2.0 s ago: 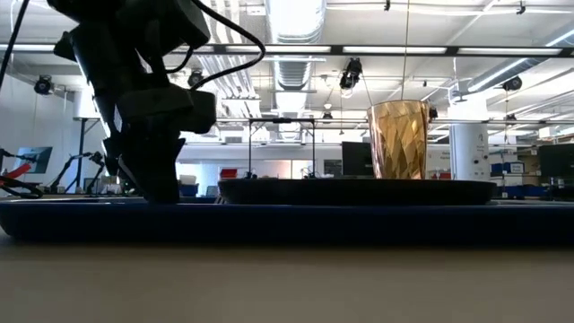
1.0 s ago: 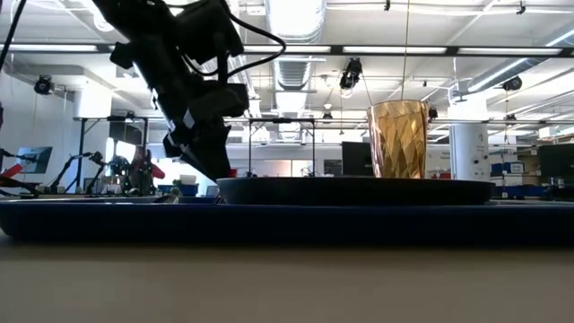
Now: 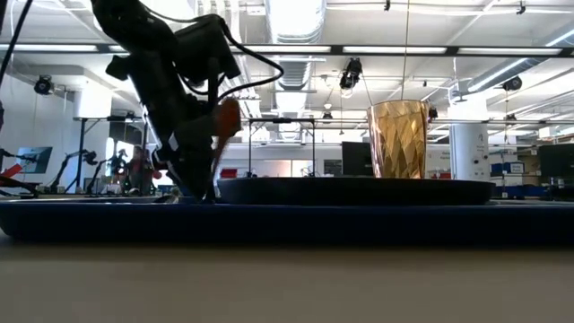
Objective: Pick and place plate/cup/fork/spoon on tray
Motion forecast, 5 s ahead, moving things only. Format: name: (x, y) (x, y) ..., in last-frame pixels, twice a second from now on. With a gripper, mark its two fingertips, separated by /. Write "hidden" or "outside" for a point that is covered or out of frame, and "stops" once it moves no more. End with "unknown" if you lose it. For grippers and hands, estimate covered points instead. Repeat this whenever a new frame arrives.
metal fork with orange handle: (220, 146) (211, 181) (208, 195) (209, 197) (209, 197) hidden (161, 196) (170, 195) (176, 195) (180, 197) (188, 198)
metal spoon: (167, 199) (167, 199) (166, 199) (165, 199) (163, 199) (159, 200) (155, 200) stops
robot's left gripper: (211, 202)/(211, 202) (212, 186)/(212, 186) (205, 182)/(205, 182) (204, 172)/(204, 172) (204, 193)/(204, 193) (196, 204)/(196, 204) (179, 208)/(179, 208) (192, 162)/(192, 162) (167, 185)/(167, 185) (157, 193)/(157, 193) (166, 199)/(166, 199)

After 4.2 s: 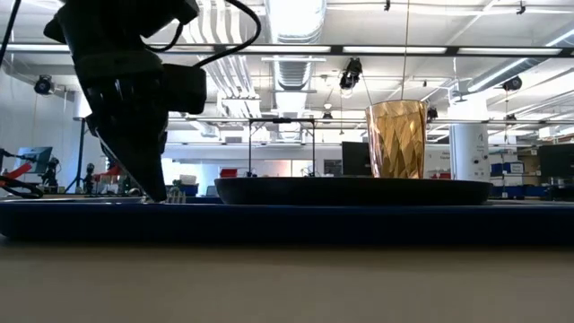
metal fork with orange handle: (176, 196) (183, 197) (191, 199) (198, 200) stops
robot's left gripper: (161, 188)/(161, 188) (147, 207)/(147, 207) (170, 200)/(170, 200) (184, 181)/(184, 181) (200, 153)/(200, 153) (192, 51)/(192, 51) (157, 27)/(157, 27) (146, 32)/(146, 32) (112, 48)/(112, 48) (91, 62)/(91, 62) (85, 65)/(85, 65)
robot's right gripper: outside outside outside outside outside (406, 12)/(406, 12) (479, 111)/(479, 112) (500, 179)/(500, 179) (487, 128)/(487, 128) (422, 9)/(422, 9) outside

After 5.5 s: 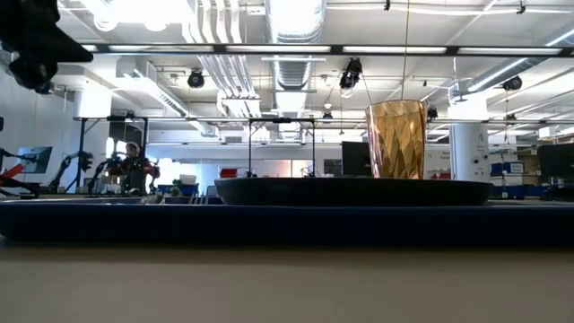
robot's left gripper: (87, 63)/(87, 62) (63, 25)/(63, 25) (54, 15)/(54, 15) (67, 34)/(67, 34) (59, 27)/(59, 27) (80, 45)/(80, 45) (126, 81)/(126, 81) (141, 124)/(141, 124) (145, 116)/(145, 116) stops
robot's right gripper: outside outside outside outside outside (570, 3)/(569, 4) (470, 89)/(470, 89) (448, 119)/(448, 119) (432, 112)/(432, 112) (432, 115)/(432, 115) (435, 87)/(435, 87)

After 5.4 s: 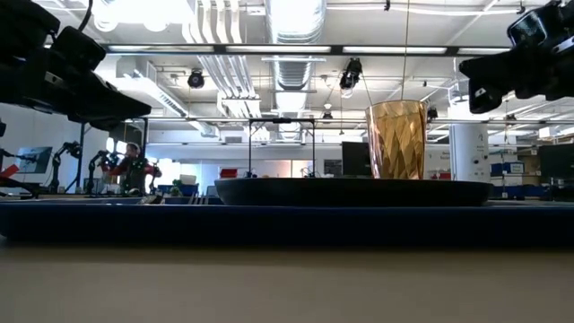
robot's right gripper: (445, 97)/(445, 98) (437, 114)/(437, 114) (434, 121)/(434, 121) (437, 88)/(437, 89) (443, 103)/(443, 103) stops

